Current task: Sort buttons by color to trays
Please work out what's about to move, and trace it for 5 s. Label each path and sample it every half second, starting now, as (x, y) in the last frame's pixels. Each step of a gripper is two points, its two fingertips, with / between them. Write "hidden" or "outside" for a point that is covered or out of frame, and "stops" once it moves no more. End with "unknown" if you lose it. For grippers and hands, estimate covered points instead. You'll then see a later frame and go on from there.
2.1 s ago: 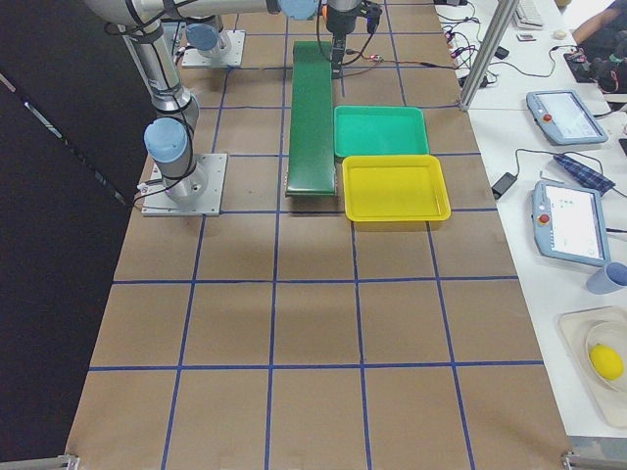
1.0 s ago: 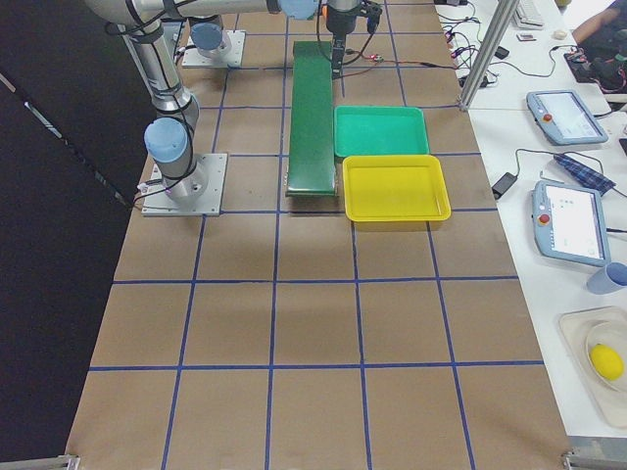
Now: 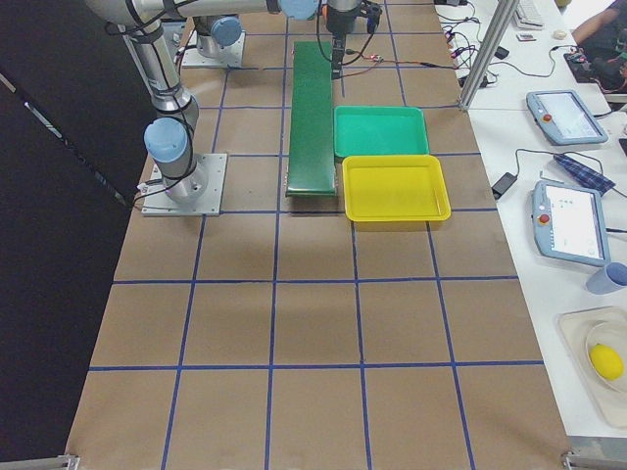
plain orange cylinder: (328, 12) hidden hidden hidden hidden hidden (312, 49) (310, 51) (309, 54) stops
robot's left gripper: outside/(327, 8) (333, 12)/(323, 20) (330, 15)/(319, 22) (325, 18)/(320, 22) (328, 16)/(322, 20) (324, 28)/(315, 31) (314, 45)/(306, 48) (319, 28)/(306, 36) outside/(304, 1) outside outside/(284, 5)

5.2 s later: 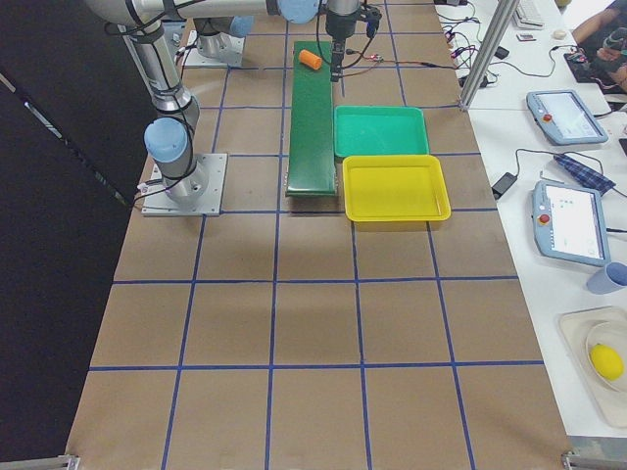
plain orange cylinder: (310, 60) (310, 62) (310, 64) (310, 67) (310, 70) (310, 73) (310, 76) (310, 79) (310, 81) (310, 84) (310, 87)
orange cylinder with white print: hidden hidden hidden hidden hidden hidden hidden hidden (317, 47) (312, 55) (310, 60)
robot's left gripper: outside/(283, 7) (279, 1)/(278, 8) (277, 5)/(276, 11) (273, 8)/(271, 14) (274, 7)/(269, 12) (295, 0)/(291, 7) outside/(319, 6) (326, 26)/(329, 36) (322, 43)/(320, 53) (313, 52)/(310, 62) (315, 46)/(312, 56)

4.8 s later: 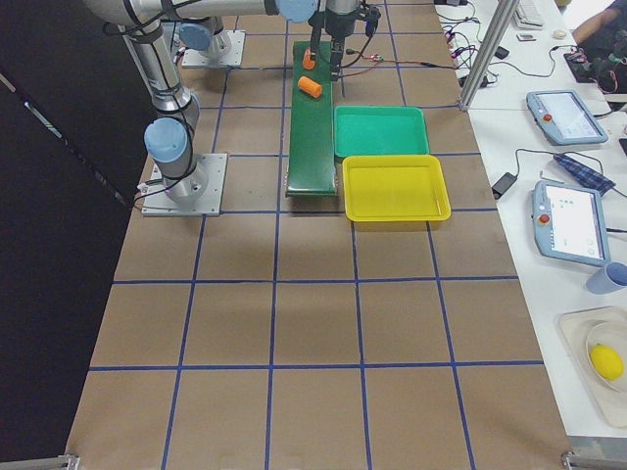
plain orange cylinder: (310, 86) (310, 89) (311, 91) (311, 94) (312, 97) (312, 100) (312, 104) (312, 107) (312, 110) (312, 113) (312, 117)
orange cylinder with white print: (309, 59) (312, 61) (313, 64) (313, 66) (313, 69) (313, 72) (313, 75) (313, 78) (313, 81) (312, 85) (312, 88)
robot's left gripper: (313, 52)/(310, 61) (318, 31)/(317, 40) (315, 6)/(315, 14) (307, 3)/(307, 10) (307, 6)/(306, 13) (307, 11)/(305, 17) (309, 10)/(306, 16) (310, 10)/(308, 16) (309, 15)/(307, 20) (310, 8)/(309, 13) (311, 17)/(316, 24)

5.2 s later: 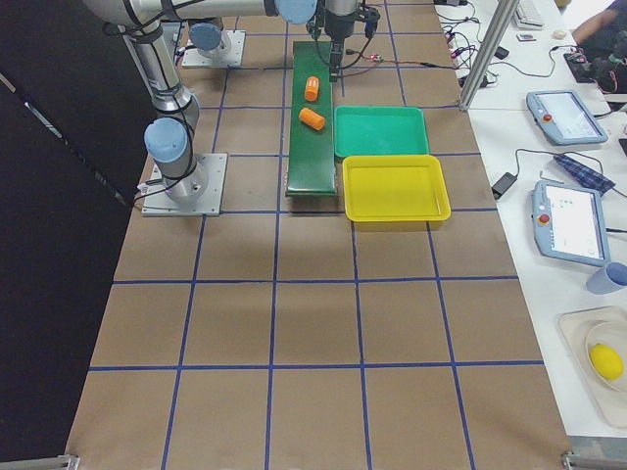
plain orange cylinder: (312, 118) (312, 122) (312, 126) (312, 130) (312, 134) (312, 138) (312, 142) (312, 146) (312, 150) (312, 155) (312, 158)
orange cylinder with white print: (312, 89) (312, 92) (312, 95) (312, 99) (312, 102) (312, 106) (312, 110) (312, 113) (312, 117) (312, 120) (312, 124)
green push button: (316, 35) (313, 53) (312, 60) (310, 65) (310, 70) (310, 73) (310, 76) (310, 79) (310, 82) (310, 86) (310, 89)
yellow push button: hidden hidden hidden hidden hidden hidden hidden hidden hidden (318, 30) (314, 50)
robot's left gripper: (308, 28)/(315, 37) (306, 50)/(312, 59) (309, 56)/(309, 66) (319, 34)/(320, 44) (318, 6)/(322, 13) (314, 2)/(316, 9) (315, 9)/(317, 16) (316, 11)/(316, 14) (316, 12)/(317, 14) (309, 34)/(309, 37) (310, 52)/(310, 56)

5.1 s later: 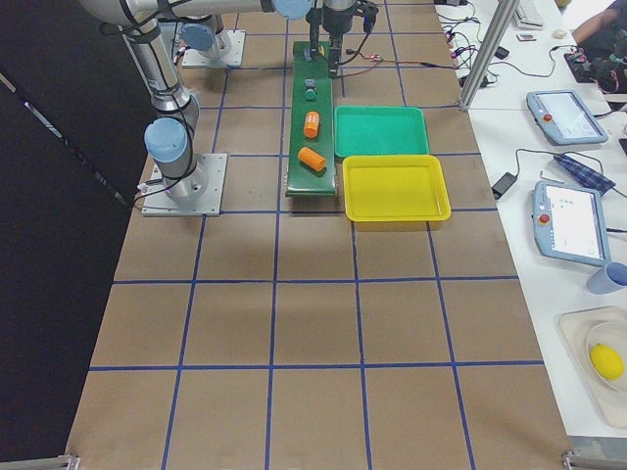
plain orange cylinder: (312, 159) (312, 163) (312, 167) (312, 171) (312, 175) (312, 179) (312, 185) (312, 204) (312, 241) (317, 269) (325, 288)
orange cylinder with white print: (312, 124) (312, 128) (312, 132) (312, 136) (312, 140) (312, 143) (312, 147) (312, 151) (312, 155) (312, 159) (312, 163)
green push button: (310, 89) (310, 93) (310, 96) (310, 100) (310, 103) (310, 107) (310, 111) (310, 114) (310, 118) (310, 121) (310, 125)
yellow push button: (313, 53) (314, 56) (315, 59) (315, 62) (315, 64) (316, 68) (316, 71) (316, 74) (316, 77) (316, 80) (316, 83)
yellow push button: hidden hidden hidden hidden hidden (328, 10) (328, 10) (326, 19) (322, 38) (319, 49) (319, 52)
robot's left gripper: (311, 52)/(311, 57) (320, 25)/(321, 35) (319, 3)/(319, 12) outside/(321, 2) (320, 3)/(319, 11) (320, 7)/(319, 11) (321, 4)/(320, 8) (320, 28)/(320, 32) (315, 45)/(315, 50) (310, 48)/(310, 53) (311, 41)/(312, 51)
robot's right gripper: (335, 58)/(333, 77) (334, 53)/(332, 72) (334, 53)/(332, 72) (328, 60)/(325, 80) (320, 71)/(318, 90) (305, 87)/(303, 106) (295, 98)/(298, 117) (293, 101)/(305, 118) (295, 112)/(313, 123) (293, 114)/(316, 121) (293, 122)/(318, 124)

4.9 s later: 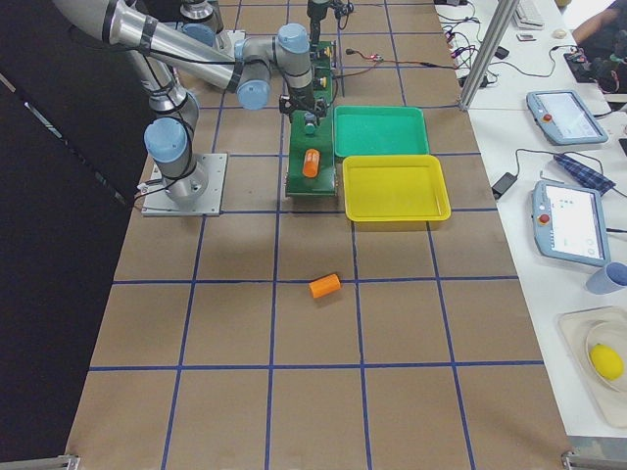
plain orange cylinder: (324, 286) (330, 299) (336, 310) stops
orange cylinder with white print: (312, 163) (312, 167) (312, 171) (311, 175) (310, 182) (307, 201) (304, 220) (303, 231) stops
green push button: (310, 124) (310, 128) (310, 132) (310, 136) (312, 139) (325, 136) (338, 134) (350, 135) (360, 142) stops
yellow push button: (316, 82) (316, 86) (316, 89) hidden hidden hidden hidden (316, 106) (316, 110) (315, 113) (315, 117)
dark push button: (345, 9) (345, 9) (345, 9) (345, 9) (344, 10) (337, 19) (331, 27) (324, 38) (316, 50) hidden hidden
robot's left gripper: (310, 43)/(311, 53) (323, 19)/(323, 30) (332, 3)/(331, 12) (336, 7)/(336, 16) (338, 11)/(339, 18) (335, 13)/(335, 18) (329, 19)/(329, 24) (316, 45)/(315, 51) (310, 50)/(308, 57) (326, 12)/(324, 22) outside
robot's right gripper: (293, 121)/(318, 124) (295, 130)/(320, 132) (296, 135)/(321, 137) (298, 137)/(323, 139) (300, 139)/(324, 141) (308, 141)/(318, 142) (328, 135)/(337, 135) (351, 140)/(360, 140) (356, 144)/(368, 145) (351, 139)/(376, 141) (340, 128)/(365, 132)

